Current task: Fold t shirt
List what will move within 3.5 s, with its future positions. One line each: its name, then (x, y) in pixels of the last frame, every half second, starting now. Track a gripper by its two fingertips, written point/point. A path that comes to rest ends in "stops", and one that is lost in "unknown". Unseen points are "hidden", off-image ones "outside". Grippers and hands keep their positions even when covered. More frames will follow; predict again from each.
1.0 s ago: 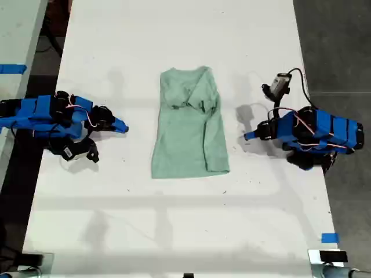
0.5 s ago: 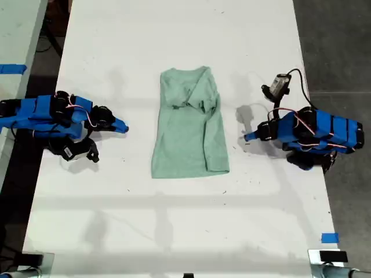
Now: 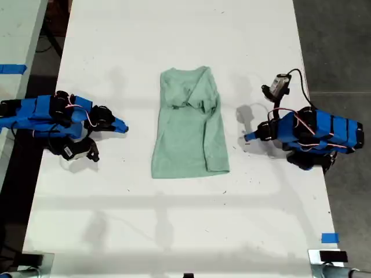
green long-sleeved shirt: (189, 126) (189, 126) (189, 126) (186, 126) (184, 127) (182, 125) stops
robot's left gripper: (128, 131)/(128, 131) (143, 134)/(141, 134) (151, 151)/(140, 149) (155, 148)/(155, 148) (179, 146)/(179, 146) (173, 144)/(159, 142) (138, 137)/(128, 140) (126, 139)/(121, 141)

